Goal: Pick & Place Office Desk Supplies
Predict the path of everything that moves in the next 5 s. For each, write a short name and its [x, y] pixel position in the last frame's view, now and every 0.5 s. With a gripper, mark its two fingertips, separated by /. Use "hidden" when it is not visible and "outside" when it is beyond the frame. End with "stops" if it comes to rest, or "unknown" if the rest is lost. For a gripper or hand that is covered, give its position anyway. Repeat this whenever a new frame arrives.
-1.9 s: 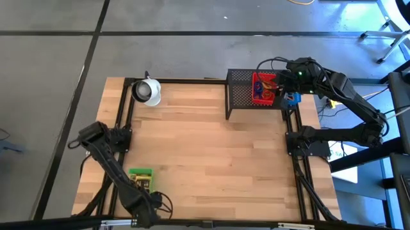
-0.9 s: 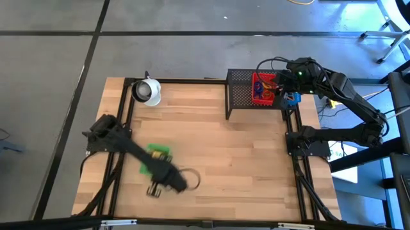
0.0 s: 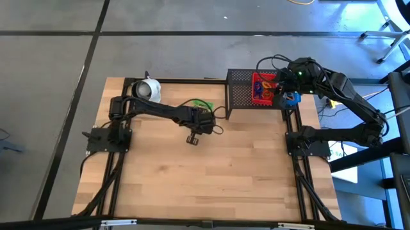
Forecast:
green basket with packets: [200, 114] [200, 113] [201, 113] [201, 113] [201, 113] [200, 113] [198, 114] [204, 106] [231, 90] [235, 88] [239, 87]
robot's left gripper: [202, 129]/[202, 129] [203, 126]/[203, 129] [192, 123]/[191, 127] [175, 113]/[175, 114] [160, 112]/[160, 112] [156, 109]/[157, 110] [154, 108]/[154, 108] [153, 107]/[154, 108] [152, 102]/[152, 103] stops
robot's right gripper: [267, 89]/[271, 81] [264, 91]/[267, 83] [245, 98]/[248, 91] [213, 116]/[216, 108] [199, 130]/[199, 123] [198, 131]/[199, 125] [199, 129]/[199, 128] [206, 118]/[206, 117] [235, 100]/[235, 100] [243, 98]/[243, 97] [246, 101]/[246, 98]

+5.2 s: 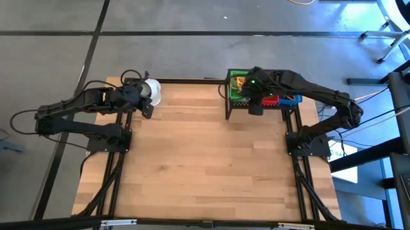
robot's left gripper: [151, 100]/[152, 101] [149, 93]/[149, 94] [150, 101]/[150, 101] [159, 111]/[159, 112] [166, 117]/[166, 118] stops
robot's right gripper: [247, 100]/[247, 94] [258, 89]/[261, 84] [260, 109]/[262, 105] [250, 125]/[250, 121] [250, 139]/[248, 135] [252, 153]/[250, 149] stops

